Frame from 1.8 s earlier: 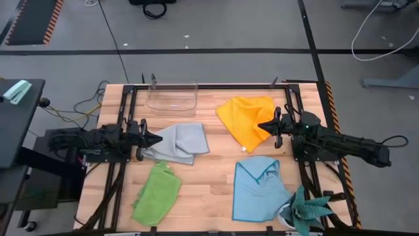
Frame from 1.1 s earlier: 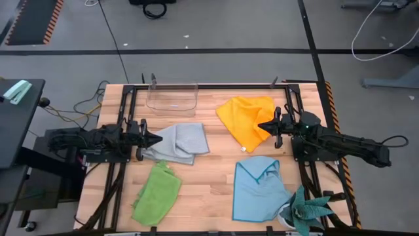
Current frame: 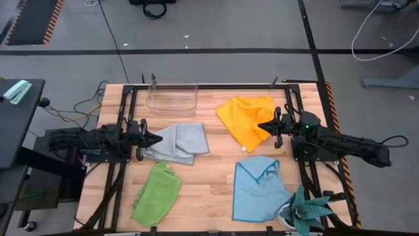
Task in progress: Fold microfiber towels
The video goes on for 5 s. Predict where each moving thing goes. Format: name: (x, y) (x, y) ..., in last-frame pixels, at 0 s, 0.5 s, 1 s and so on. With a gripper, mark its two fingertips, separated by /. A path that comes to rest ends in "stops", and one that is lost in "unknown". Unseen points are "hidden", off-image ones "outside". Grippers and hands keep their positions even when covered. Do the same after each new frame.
robot's left gripper: (163, 138)/(163, 139) (157, 121)/(157, 121) (150, 110)/(150, 111) (159, 113)/(159, 114) (179, 105)/(181, 107) (210, 106)/(212, 108) (220, 110)/(223, 112) (216, 107)/(220, 109) (222, 116)/(227, 118) (214, 114)/(219, 116) (205, 106)/(210, 107)
robot's right gripper: (258, 125)/(258, 124) (259, 123)/(259, 122) (270, 112)/(269, 112) (272, 97)/(272, 97) (270, 99)/(272, 98) (267, 103)/(270, 103) (266, 107)/(268, 107) (262, 112)/(264, 111) (259, 118)/(261, 117) stops

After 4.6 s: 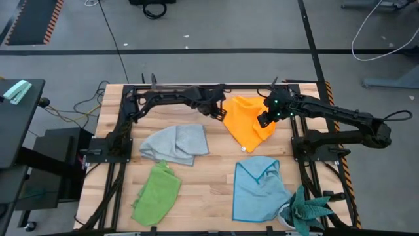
clear plastic container: (173, 100) (168, 100) (162, 100) (160, 99) stops
robot's left gripper: (210, 112)/(214, 114) (204, 104)/(209, 105) (197, 95)/(202, 96) (193, 90)/(197, 91) (213, 93)/(216, 94) (215, 110)/(219, 112) (216, 106)/(221, 107) (215, 108)/(220, 109) (212, 110)/(217, 111) (214, 110)/(220, 111) (219, 114)/(224, 114)
robot's right gripper: (259, 119)/(261, 118) (259, 119)/(261, 118) (259, 119)/(261, 118) (258, 119)/(260, 118) (259, 119)/(261, 118) (266, 122)/(268, 121) (265, 124)/(267, 123) (259, 125)/(261, 124) (255, 127)/(256, 126) (253, 130)/(255, 129) (251, 141)/(252, 140)

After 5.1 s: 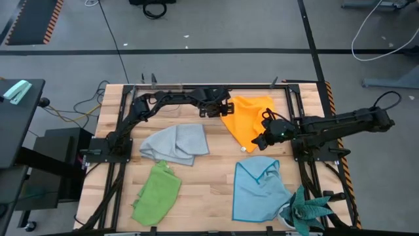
robot's left gripper: (220, 115)/(225, 115) (216, 116)/(222, 116) (212, 109)/(217, 109) (210, 108)/(215, 108) (210, 108)/(215, 108) (210, 110)/(216, 109) (215, 113)/(220, 113) (213, 115)/(217, 115) (218, 119)/(221, 119) (223, 117)/(223, 117) (225, 118)/(225, 118)
robot's right gripper: (252, 141)/(253, 140) (252, 143)/(253, 142) (253, 143)/(255, 142) (253, 143)/(255, 141) (252, 142)/(254, 141) (251, 142)/(253, 141) (251, 143)/(253, 142) (251, 143)/(253, 142) (252, 143)/(253, 142) (251, 136)/(253, 135) (258, 109)/(260, 108)

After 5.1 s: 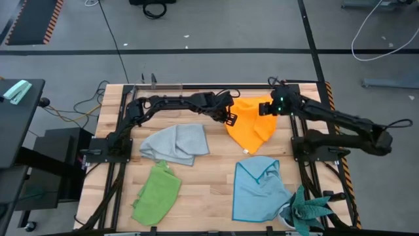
robot's left gripper: (225, 119)/(226, 119) (223, 126)/(223, 127) (219, 119)/(219, 119) (227, 114)/(227, 114) (231, 111)/(232, 111) (233, 109)/(233, 109) (236, 110)/(236, 110) (237, 112)/(237, 112) (240, 112)/(240, 112) stops
robot's right gripper: (260, 107)/(262, 107) (262, 107)/(266, 107) (257, 119)/(261, 119) (248, 131)/(251, 130) (242, 142)/(245, 139) (233, 144)/(236, 141) (228, 143)/(232, 140) (233, 139)/(236, 137) (234, 139)/(238, 138) (234, 135)/(237, 135) (248, 128)/(251, 127)

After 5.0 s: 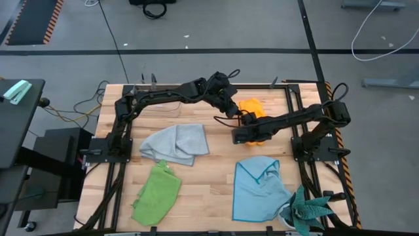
orange microfiber towel: (251, 121) (250, 118) (249, 116) (246, 114) (245, 115) (246, 117) (246, 118) stops
robot's left gripper: (242, 114)/(242, 114) (241, 113)/(241, 113) (243, 110)/(243, 110) (242, 104)/(242, 104) (242, 99)/(242, 99) (243, 100)/(243, 100) (242, 99)/(242, 99) (236, 96)/(236, 96) (235, 97)/(236, 97) stops
robot's right gripper: (248, 128)/(251, 127) (260, 127)/(263, 127) (264, 119)/(267, 118) (264, 115)/(267, 115) (258, 131)/(261, 130) (261, 136)/(263, 135) (275, 140)/(277, 139) (270, 142)/(272, 142) (274, 135)/(276, 135) stops

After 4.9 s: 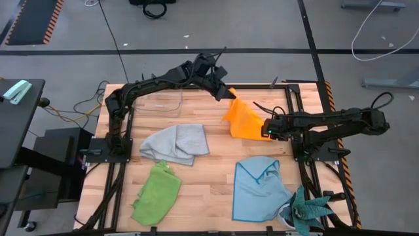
orange microfiber towel: (245, 121) (242, 121) (241, 121) (239, 121) (236, 121) (232, 120) stops
robot's left gripper: (235, 98)/(235, 98) (229, 100)/(229, 100) (227, 99)/(227, 99) (228, 99)/(228, 99) (228, 99)/(228, 99) (218, 97)/(219, 99) (203, 98)/(206, 102) (201, 119)/(204, 125) (204, 118)/(208, 123) (201, 122)/(206, 127) (206, 120)/(211, 124)
robot's right gripper: (273, 136)/(276, 136) (273, 136)/(276, 137) (269, 139)/(272, 140) (265, 136)/(268, 137) (262, 132)/(262, 132) (257, 129)/(257, 129) (258, 130)/(258, 130) (257, 128)/(257, 128) stops

